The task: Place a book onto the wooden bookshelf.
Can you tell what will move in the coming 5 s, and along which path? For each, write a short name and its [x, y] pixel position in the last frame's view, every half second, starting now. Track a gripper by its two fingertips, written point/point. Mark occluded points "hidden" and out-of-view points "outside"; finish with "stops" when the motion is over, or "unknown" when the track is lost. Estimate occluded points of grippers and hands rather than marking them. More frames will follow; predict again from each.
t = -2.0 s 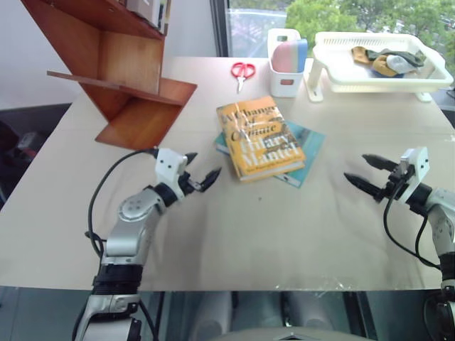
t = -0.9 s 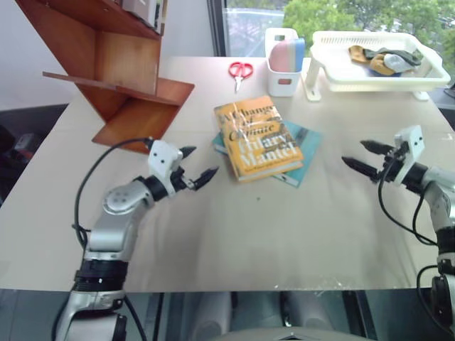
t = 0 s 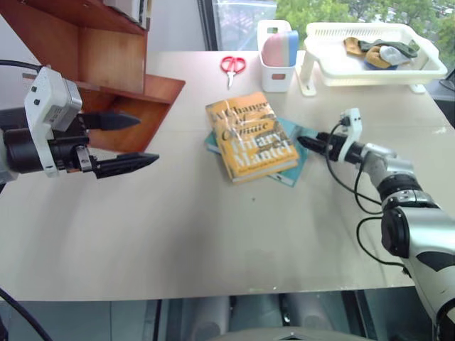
orange hardcover book: [250, 136] [226, 156] [230, 158] [232, 158] [237, 158] [240, 158] [245, 167] [245, 170] [245, 170] [247, 170] [246, 174]
teal hardcover book: [262, 146] [237, 163] [241, 166] [244, 166] [247, 166] [247, 166] [247, 166] [247, 166] [247, 166] [249, 166] [245, 169]
left gripper: [141, 121]/[159, 156] [132, 141]/[151, 174] [160, 173]/[179, 190] [205, 185]/[202, 192] [213, 175]/[208, 184] [219, 187]/[216, 192] [223, 191]/[219, 197] [218, 183]/[213, 193] [223, 163]/[216, 181] [225, 175]/[220, 183] [222, 179]/[218, 187]
right gripper: [313, 135]/[297, 139] [291, 151]/[284, 168] [321, 154]/[315, 180] [354, 155]/[344, 189] [355, 155]/[343, 188] [350, 158]/[339, 191] [350, 159]/[339, 191] [350, 157]/[338, 190] [350, 166]/[347, 205] [350, 173]/[349, 212] [350, 169]/[348, 208]

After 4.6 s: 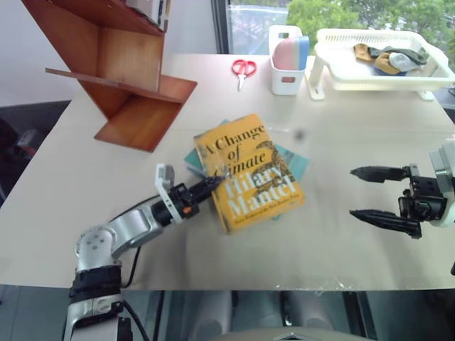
orange hardcover book: [247, 171] [245, 174] [244, 177] [243, 180] [243, 168] [235, 109] [204, 43] [171, 38] [119, 42] [106, 61] [103, 68]
teal hardcover book: [247, 167] [245, 169] [242, 172] [240, 173] [240, 173] [240, 173] [240, 173] [240, 173] [240, 172] stops
left gripper: [224, 177]/[220, 184] [222, 179]/[218, 188] [220, 181]/[216, 191] [218, 184]/[215, 195] [216, 183]/[214, 190] [204, 131]/[204, 137] [155, 57]/[162, 64] [118, 37]/[120, 49] [64, 39]/[66, 49] [53, 42]/[65, 68] [33, 28]/[58, 75]
right gripper: [350, 173]/[349, 212] [350, 169]/[348, 207] [350, 165]/[347, 203] [350, 161]/[346, 199] [351, 158]/[348, 196] [355, 151]/[352, 187] [360, 139]/[356, 176] [373, 110]/[373, 148] [379, 92]/[388, 130] stops

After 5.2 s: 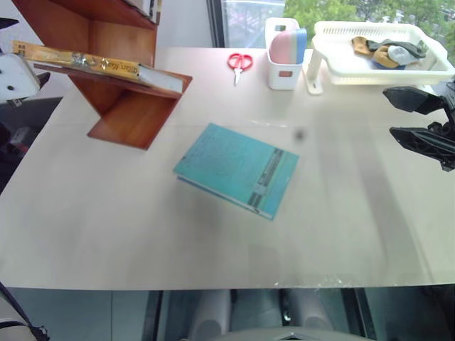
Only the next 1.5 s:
left gripper: [19, 21]/[50, 73] [98, 38]/[140, 93] [212, 71]/[242, 107] [161, 66]/[200, 86]
right gripper: [382, 92]/[389, 129] [379, 84]/[387, 120] [382, 89]/[390, 126] [385, 93]/[389, 129]

